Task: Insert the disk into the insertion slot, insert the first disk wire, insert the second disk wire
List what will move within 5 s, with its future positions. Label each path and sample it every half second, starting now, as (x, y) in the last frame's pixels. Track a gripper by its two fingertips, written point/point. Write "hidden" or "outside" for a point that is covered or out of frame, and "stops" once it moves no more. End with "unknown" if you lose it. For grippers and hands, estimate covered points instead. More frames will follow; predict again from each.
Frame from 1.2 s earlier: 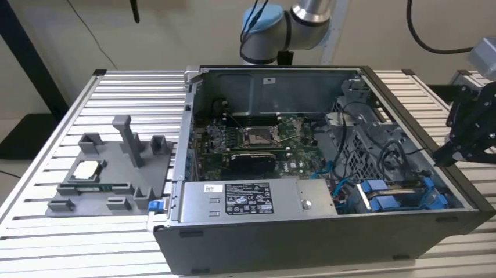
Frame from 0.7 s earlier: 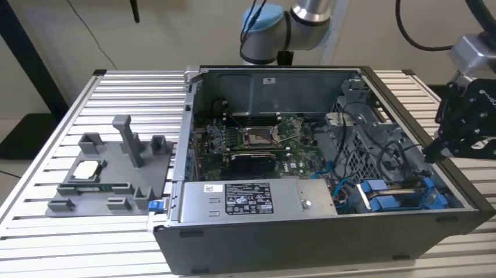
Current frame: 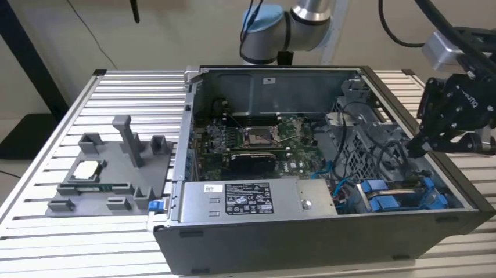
gripper: (415, 151)/(417, 154) (403, 149)/(404, 152) (392, 150)/(393, 153) (392, 151)/(394, 154) (394, 156)/(396, 159) (393, 158)/(395, 161) (394, 160)/(396, 163) (397, 162)/(399, 165) (399, 164)/(401, 167) stops

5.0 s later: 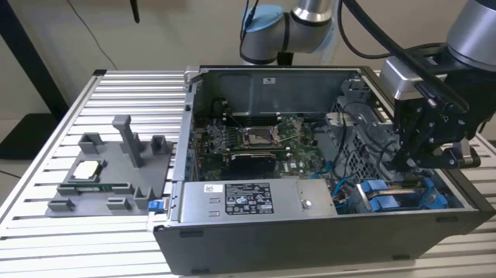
gripper: (399, 165)/(401, 169) (397, 170)/(399, 173) (400, 173)/(402, 176) (400, 176)/(402, 180) (400, 177)/(402, 181) (400, 179)/(402, 182) (399, 180)/(401, 184) (398, 180)/(401, 184) (403, 170)/(408, 178) (409, 162)/(415, 170) (416, 153)/(421, 161)

